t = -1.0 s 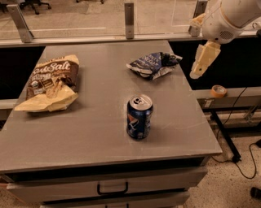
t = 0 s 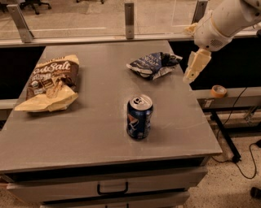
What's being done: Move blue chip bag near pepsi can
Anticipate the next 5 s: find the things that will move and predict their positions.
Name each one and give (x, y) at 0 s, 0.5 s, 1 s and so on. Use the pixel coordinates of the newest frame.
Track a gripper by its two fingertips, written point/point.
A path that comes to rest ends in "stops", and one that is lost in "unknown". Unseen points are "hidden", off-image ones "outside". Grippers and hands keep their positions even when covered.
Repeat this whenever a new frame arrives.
blue chip bag: (155, 65) (155, 65) (155, 65) (153, 66) (148, 69) (155, 71) (161, 74) (155, 80) (149, 85) (145, 90) (144, 91)
robot gripper: (186, 81)/(185, 30) (178, 79)/(178, 31) (171, 78)/(172, 34) (163, 77)/(162, 47) (156, 72)/(157, 58) (165, 70)/(165, 60) (173, 72)/(172, 63) (166, 79)/(166, 70) (159, 87)/(160, 76) (157, 94)/(156, 79) (162, 103)/(158, 71)

